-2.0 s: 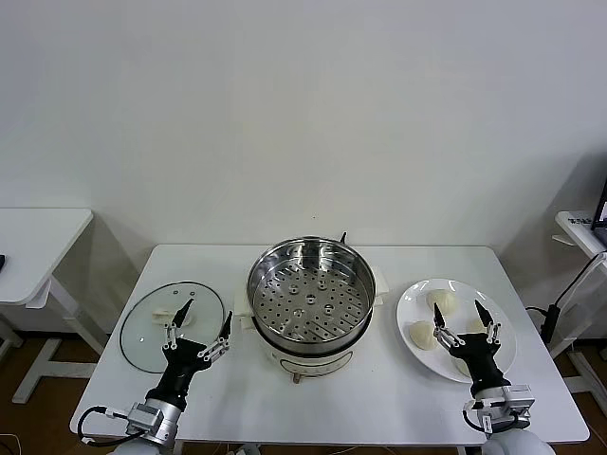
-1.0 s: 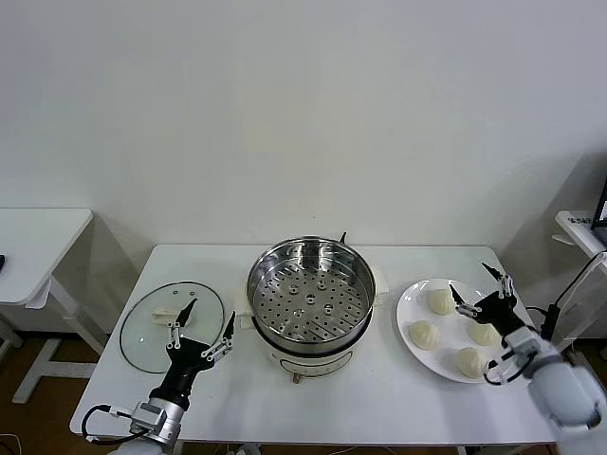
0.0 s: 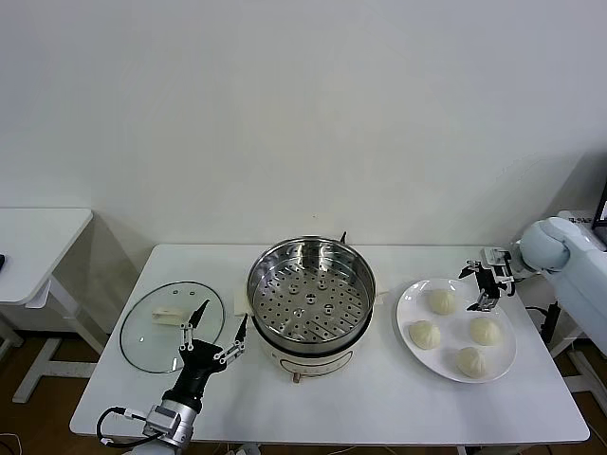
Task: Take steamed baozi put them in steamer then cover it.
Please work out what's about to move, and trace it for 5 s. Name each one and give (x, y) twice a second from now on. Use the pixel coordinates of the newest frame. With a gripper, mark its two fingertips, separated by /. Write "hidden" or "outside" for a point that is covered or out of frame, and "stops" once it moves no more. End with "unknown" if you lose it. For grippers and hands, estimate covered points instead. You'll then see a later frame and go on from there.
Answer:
white baozi: (441, 301) (441, 301) (438, 301) (441, 294) (447, 277) (411, 241) (347, 238) (310, 256) (305, 269) stops
robot's left gripper: (205, 302)/(246, 316) (205, 302)/(245, 316) (201, 302)/(241, 315) (199, 301)/(240, 314) (200, 301)/(241, 314) (195, 299)/(236, 313) (188, 300)/(229, 313) (180, 302)/(221, 314) (176, 302)/(218, 314) (182, 302)/(223, 314) (185, 300)/(227, 314)
robot's right gripper: (465, 279)/(473, 311) (452, 285)/(461, 314) (441, 287)/(450, 315) (442, 289)/(450, 314) (446, 269)/(457, 294) (400, 225)/(427, 245) (318, 236)/(352, 242) (297, 259)/(328, 261) (294, 271)/(327, 275) (314, 244)/(349, 254) (406, 244)/(437, 271)

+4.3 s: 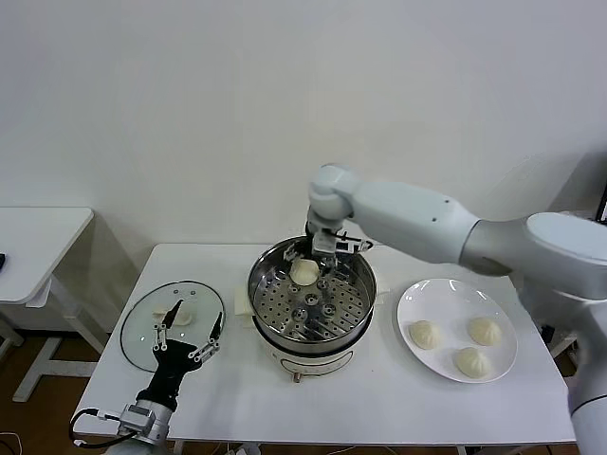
white baozi: (424, 334) (424, 334) (424, 334) (424, 334) (424, 334) (425, 332) (431, 326) (436, 320) (414, 273) (347, 267) (302, 284)
robot's left gripper: (179, 302)/(220, 314) (185, 301)/(227, 313) (188, 300)/(230, 313) (194, 302)/(236, 316) (193, 302)/(234, 315) (193, 302)/(234, 315) (193, 302)/(234, 315) (194, 301)/(236, 315) (194, 297)/(236, 310) (185, 295)/(227, 308) (175, 298)/(216, 311)
robot's right gripper: (297, 265)/(331, 271) (365, 232)/(400, 251) (441, 277)/(466, 309) (441, 307)/(457, 340) (433, 315)/(446, 348) (426, 321)/(438, 352) (426, 324)/(435, 348) (439, 307)/(449, 334) (417, 262)/(428, 291) (352, 256)/(361, 285) (294, 272)/(301, 298)

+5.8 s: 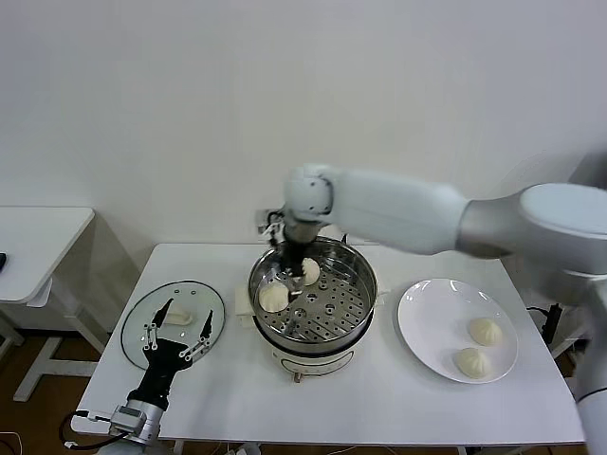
white baozi: (471, 361) (471, 361) (471, 361) (471, 361) (471, 361) (471, 361) (471, 359) (459, 302) (402, 263) (330, 252) (310, 298)
robot's left gripper: (168, 301)/(210, 312) (175, 301)/(217, 314) (176, 303)/(218, 315) (175, 303)/(217, 315) (178, 304)/(219, 317) (181, 306)/(222, 318) (181, 305)/(222, 318) (185, 304)/(226, 317) (178, 302)/(220, 315) (169, 304)/(210, 317) (163, 307)/(204, 319)
robot's right gripper: (290, 269)/(298, 301) (380, 249)/(393, 282) (458, 292)/(475, 327) (472, 332)/(491, 367) (473, 343)/(491, 377) (470, 346)/(485, 378) (472, 347)/(484, 374) (462, 291)/(475, 318) (400, 225)/(423, 248) (322, 249)/(353, 256) (300, 296)/(330, 294)

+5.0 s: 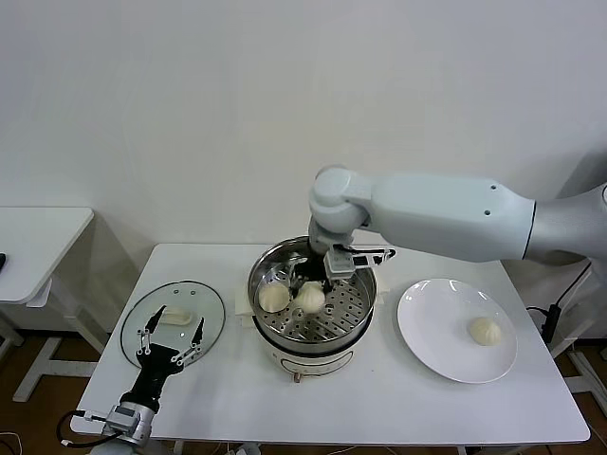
white baozi: (310, 298) (310, 321) (306, 325) stops
white baozi: (485, 331) (485, 331) (485, 331) (485, 331) (485, 331) (485, 331) (485, 331) (485, 331) (485, 330) (484, 320) (461, 289)
robot's left gripper: (163, 307)/(204, 319) (161, 308)/(201, 320) (159, 309)/(200, 320) (161, 310)/(202, 321) (169, 307)/(210, 319) (176, 306)/(217, 319) (176, 307)/(216, 320) (175, 307)/(215, 320) (175, 307)/(215, 320) (177, 306)/(217, 319) (178, 303)/(218, 316)
robot's right gripper: (300, 296)/(330, 294) (300, 320)/(331, 317) (297, 320)/(336, 317) (356, 270)/(396, 282) (457, 274)/(485, 306) (487, 299)/(505, 333) (487, 306)/(500, 338) (484, 315)/(496, 347) (483, 320)/(493, 347) (486, 314)/(496, 341) (464, 278)/(474, 307)

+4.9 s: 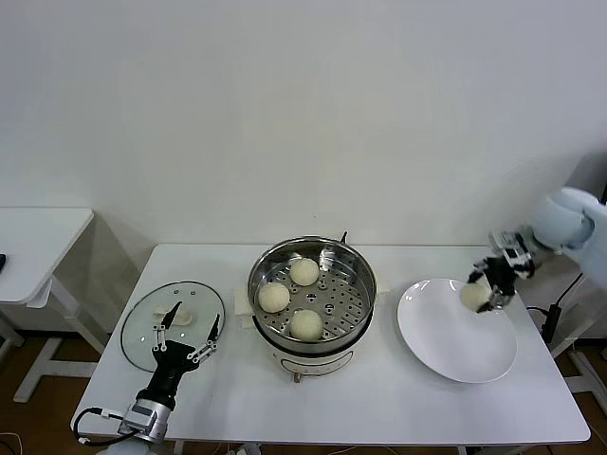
white baozi: (475, 296) (405, 263) (357, 271) (339, 284) (336, 294) stops
robot's left gripper: (178, 304)/(218, 317) (173, 300)/(214, 313) (161, 299)/(201, 311) (154, 301)/(195, 313) (154, 302)/(195, 314) (155, 303)/(196, 315) (159, 297)/(201, 309) (162, 286)/(204, 297) (168, 286)/(210, 296) (173, 283)/(216, 294) (163, 290)/(202, 306)
robot's right gripper: (474, 286)/(484, 314) (408, 252)/(419, 281) (355, 259)/(367, 286) (340, 272)/(350, 298) (338, 282)/(348, 306) (340, 274)/(352, 304) (362, 241)/(370, 275) (407, 168)/(387, 201) (488, 153)/(446, 168) (496, 229)/(454, 228) (487, 282)/(447, 275)

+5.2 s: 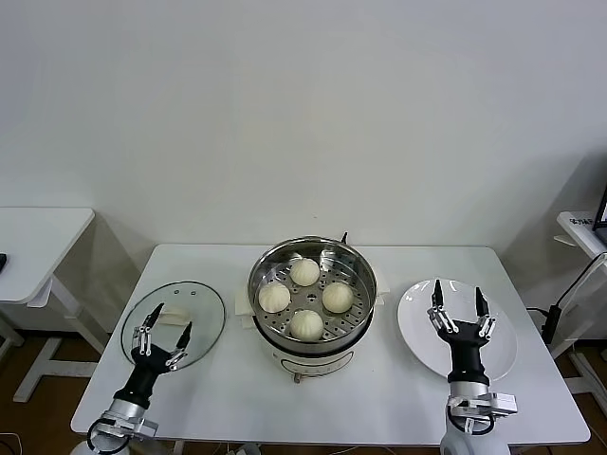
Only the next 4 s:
glass lid with white handle: (173, 327) (173, 327) (173, 327) (173, 327) (173, 327) (172, 327) (171, 323) (176, 302) (181, 281)
robot's left gripper: (163, 302)/(195, 321) (152, 313)/(167, 335) (156, 304)/(166, 326) (167, 294)/(174, 316) (172, 285)/(178, 307) (177, 291)/(181, 304) (177, 298)/(178, 301) (147, 276)/(149, 279) (153, 243)/(156, 247)
robot's right gripper: (484, 290)/(444, 282) (485, 298)/(445, 289) (491, 300)/(451, 291) (499, 301)/(459, 291) (502, 302)/(461, 292) (503, 303)/(462, 293) (502, 303)/(460, 293) (499, 300)/(458, 291) (497, 298)/(456, 289)

